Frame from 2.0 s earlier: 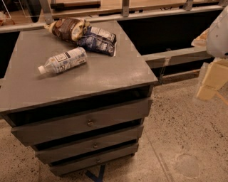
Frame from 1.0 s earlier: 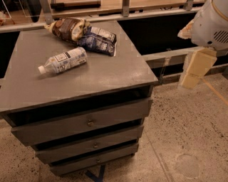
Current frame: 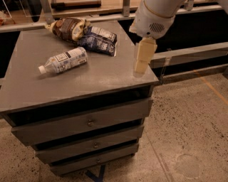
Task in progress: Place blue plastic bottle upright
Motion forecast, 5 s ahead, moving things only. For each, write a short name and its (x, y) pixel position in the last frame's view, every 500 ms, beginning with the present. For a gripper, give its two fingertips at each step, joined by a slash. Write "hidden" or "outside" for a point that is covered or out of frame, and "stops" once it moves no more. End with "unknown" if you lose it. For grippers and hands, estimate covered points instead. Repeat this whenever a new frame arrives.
robot gripper with yellow fingers: (139, 75)/(130, 31) (125, 70)/(116, 28) (111, 65)/(102, 25) (104, 61)/(94, 23) (94, 59)/(83, 25) (87, 60)/(76, 28) (84, 62)/(73, 32) (81, 64)/(69, 35) (74, 65)/(61, 37) (71, 67)/(57, 40) (67, 69)/(54, 43)

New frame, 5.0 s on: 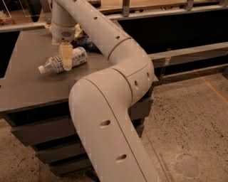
clear plastic bottle with blue label: (64, 61) (64, 60) (63, 58) (62, 55) (64, 46) (70, 38) (74, 42) (71, 44) (68, 41) (65, 36) (63, 31)
robot gripper with yellow fingers: (67, 69)/(54, 43) (64, 69)/(54, 50) (62, 66)/(56, 54) (61, 63)/(55, 51) (63, 54)/(58, 41) (68, 46)/(64, 32) (71, 49)/(67, 33) (67, 52)/(67, 34) (63, 50)/(66, 30) (59, 44)/(63, 25) (56, 39)/(61, 19)

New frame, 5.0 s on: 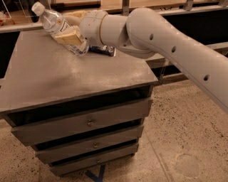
clear plastic bottle with blue label: (63, 31) (67, 38) (71, 45) (68, 37) (67, 36) (68, 40) (68, 44) (68, 48) (67, 54) (68, 56) (68, 57)
robot gripper with yellow fingers: (56, 39)/(61, 19) (59, 44)/(68, 27) (62, 49)/(75, 35) (57, 39)/(75, 28) (55, 35)/(76, 27) (56, 38)/(77, 30) (56, 43)/(77, 35) (56, 47)/(77, 39) (56, 54)/(77, 45) (57, 56)/(77, 47) (56, 57)/(77, 49)

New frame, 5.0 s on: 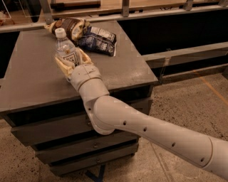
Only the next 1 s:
clear plastic bottle with blue label: (68, 57) (69, 57) (74, 56)
robot gripper with yellow fingers: (56, 57)/(77, 49) (58, 56)/(79, 49) (62, 55)/(84, 49)

